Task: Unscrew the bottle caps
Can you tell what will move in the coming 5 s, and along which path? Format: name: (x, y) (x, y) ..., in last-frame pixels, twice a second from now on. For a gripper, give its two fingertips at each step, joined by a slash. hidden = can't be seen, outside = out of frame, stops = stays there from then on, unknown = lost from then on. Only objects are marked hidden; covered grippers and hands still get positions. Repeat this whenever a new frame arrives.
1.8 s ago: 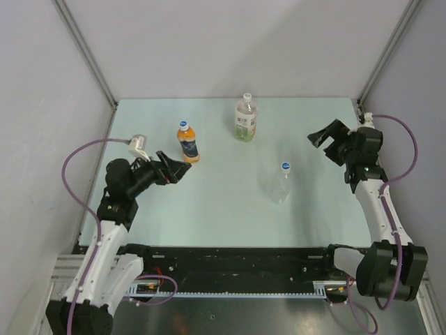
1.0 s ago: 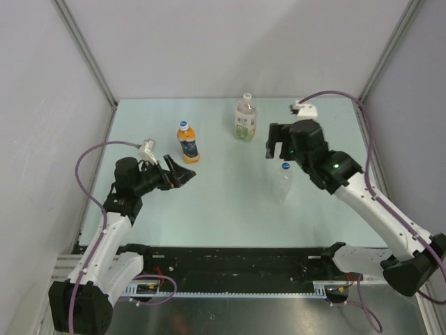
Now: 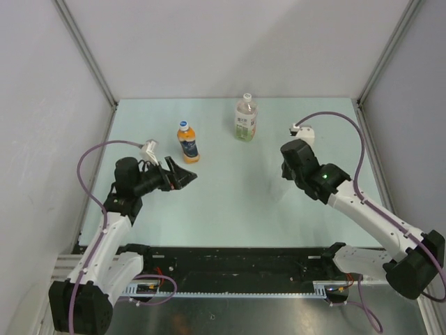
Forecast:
clear empty plastic bottle: (282, 184) (263, 178) (254, 177) (251, 177) (251, 177) (249, 176) (241, 170) (233, 164) (232, 163) stops
blue and white bottle cap: hidden hidden hidden hidden hidden (267, 155) (257, 147) (248, 140) hidden (245, 140) (244, 140)
robot's left gripper: (181, 176)/(195, 175) (180, 167)/(194, 173) (204, 169)/(217, 183) (228, 179)/(244, 196) (235, 183)/(250, 198) (236, 185)/(246, 196) (228, 180)/(240, 190) (213, 177)/(227, 186) stops
robot's right gripper: (286, 166)/(291, 166) (281, 155)/(287, 156) (267, 155)/(271, 156) (267, 158)/(270, 158) (267, 159)/(271, 159) (266, 158)/(270, 159) (263, 146)/(277, 147) (243, 147)/(262, 150) (239, 137)/(256, 142) (242, 135)/(247, 137) (241, 136)/(246, 137)

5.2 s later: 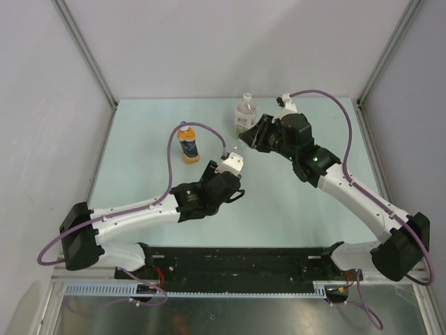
clear empty plastic bottle: (232, 161) (235, 165) (243, 180) (245, 193) (247, 200) (246, 192) (239, 171) (235, 165) stops
blue and white bottle cap: (243, 140) (248, 142) (254, 151) (256, 165) (260, 177) (258, 170) (250, 149) hidden hidden hidden (247, 136)
robot's left gripper: (212, 176)/(227, 183) (220, 179)/(233, 189) (240, 195)/(247, 210) (245, 208)/(247, 224) (247, 207)/(248, 224) (244, 199)/(248, 216) (230, 181)/(241, 194) (221, 171)/(235, 179) (217, 170)/(232, 177) (216, 170)/(231, 177) (221, 171)/(236, 180)
robot's right gripper: (241, 136)/(246, 137) (246, 137)/(250, 137) (251, 151)/(253, 146) (253, 166)/(252, 160) (263, 157)/(266, 137) (269, 138)/(278, 128) (256, 134)/(271, 130) (237, 133)/(259, 133) (237, 131)/(253, 132) (242, 131)/(248, 132) (245, 132)/(250, 131)

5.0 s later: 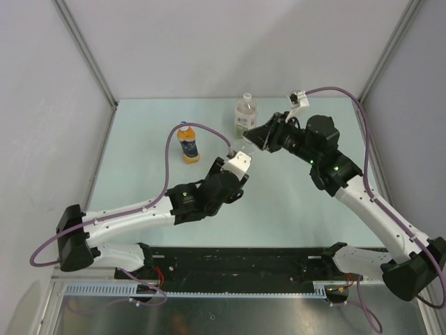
clear empty plastic bottle: (236, 163) (240, 172) (245, 189) (244, 187) (239, 179) (233, 175) (231, 176) (231, 179) (231, 180) (235, 183) (238, 185)
blue and white bottle cap: (247, 136) (254, 145) (256, 157) (256, 155) hidden hidden hidden hidden hidden hidden hidden
robot's left gripper: (222, 172)/(237, 181) (232, 182)/(244, 195) (239, 193)/(247, 208) (239, 192)/(247, 208) (235, 189)/(243, 204) (232, 189)/(239, 200) (236, 193)/(241, 204) (235, 195)/(241, 206) (234, 197)/(239, 207) (236, 201)/(241, 212) (240, 203)/(245, 214)
robot's right gripper: (245, 132)/(251, 131) (250, 147)/(251, 142) (251, 161)/(250, 154) (250, 156)/(250, 149) (262, 130)/(266, 127) (272, 146)/(277, 147) (274, 164)/(280, 166) (269, 163)/(288, 168) (265, 151)/(284, 154) (253, 160)/(265, 150) (236, 163)/(242, 158)

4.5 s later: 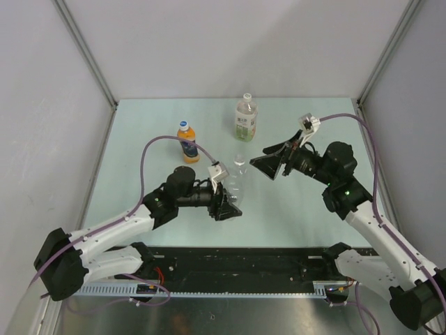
clear empty plastic bottle: (235, 184) (238, 185) (241, 187) (247, 187) (267, 180) (287, 167) (293, 162) (297, 167) stops
robot's left gripper: (237, 202)/(242, 213) (239, 203)/(245, 214) (237, 199)/(246, 216) (228, 185)/(241, 203) (217, 177)/(233, 194) (219, 181)/(235, 198) (220, 182)/(236, 199) (221, 184)/(236, 201) (220, 187)/(235, 203) (218, 185)/(234, 201) (215, 184)/(233, 200)
robot's right gripper: (251, 160)/(263, 150) (237, 162)/(241, 159) (237, 162)/(241, 159) (246, 162)/(251, 158) (266, 152)/(273, 149) (296, 138)/(303, 138) (300, 137)/(308, 136) (304, 142)/(312, 142) (310, 141)/(317, 143) (298, 140)/(323, 142) (299, 138)/(324, 141)

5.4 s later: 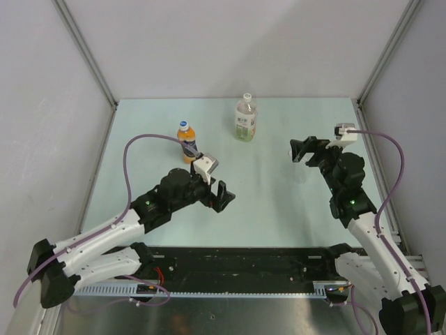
orange drink bottle with blue label: (188, 143) hidden (188, 143) (190, 141) (194, 138) (209, 140) (240, 179) (246, 188) (246, 187) (252, 173) (263, 153)
robot's left gripper: (216, 180)/(234, 195) (195, 142)/(219, 149) (168, 129)/(193, 130) (180, 126)/(196, 128) (185, 122)/(193, 124) (198, 118)/(205, 121) (236, 153)/(238, 159) (246, 162)/(246, 168) (246, 155)/(247, 173) (215, 137)/(227, 156) (223, 158)/(235, 170)
robot's right gripper: (292, 140)/(316, 140) (288, 141)/(311, 139) (288, 142)/(310, 141) (289, 143)/(311, 142) (291, 142)/(313, 141) (279, 149)/(298, 141) (251, 174)/(254, 156) (238, 189)/(237, 171) (237, 188)/(236, 176) (242, 170)/(244, 162) (256, 143)/(261, 142)

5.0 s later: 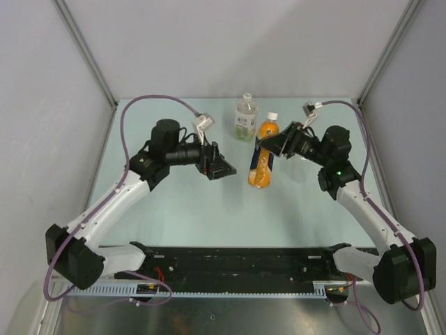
orange drink bottle with blue label: (264, 151) (274, 145) (278, 144) (278, 145) (272, 147) (244, 149) (236, 157) (236, 159) (236, 160) (237, 161) (239, 162)
robot's left gripper: (225, 159)/(236, 171) (252, 157)/(258, 170) (269, 160)/(273, 172) (272, 164)/(275, 170) (265, 162)/(269, 169) (234, 163)/(242, 170) (218, 175)/(229, 182) (215, 178)/(226, 186) stops
robot's right gripper: (257, 141)/(262, 141) (273, 131)/(276, 132) (274, 130)/(277, 133) (274, 132)/(278, 135) (276, 134)/(281, 135) (279, 133)/(290, 135) (253, 134)/(268, 136) (247, 137)/(257, 139) (245, 139)/(253, 141) (247, 138)/(252, 140) (249, 138)/(254, 140)

